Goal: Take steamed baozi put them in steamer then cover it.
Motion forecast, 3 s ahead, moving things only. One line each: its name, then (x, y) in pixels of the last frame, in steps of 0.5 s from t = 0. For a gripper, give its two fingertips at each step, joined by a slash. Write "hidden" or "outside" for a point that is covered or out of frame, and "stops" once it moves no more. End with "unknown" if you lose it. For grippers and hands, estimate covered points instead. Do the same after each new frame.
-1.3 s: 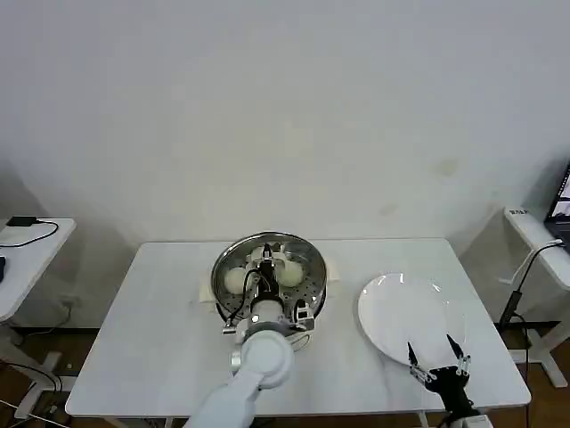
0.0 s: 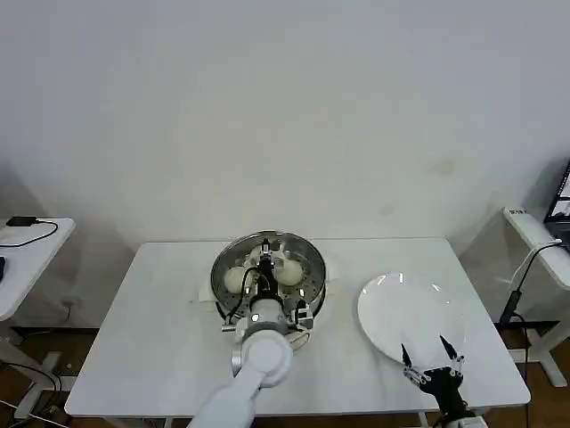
robot's left gripper: (269, 232)/(273, 255) (269, 232)/(272, 254) (267, 237)/(271, 260) (247, 241)/(259, 265) (177, 256)/(213, 271) (117, 307)/(158, 308) (107, 338)/(147, 336)
robot's right gripper: (404, 339)/(437, 332) (402, 339)/(435, 332) (400, 342)/(432, 334) (403, 345)/(436, 337) (403, 344)/(435, 336) (398, 347)/(430, 339) (391, 354)/(423, 346)

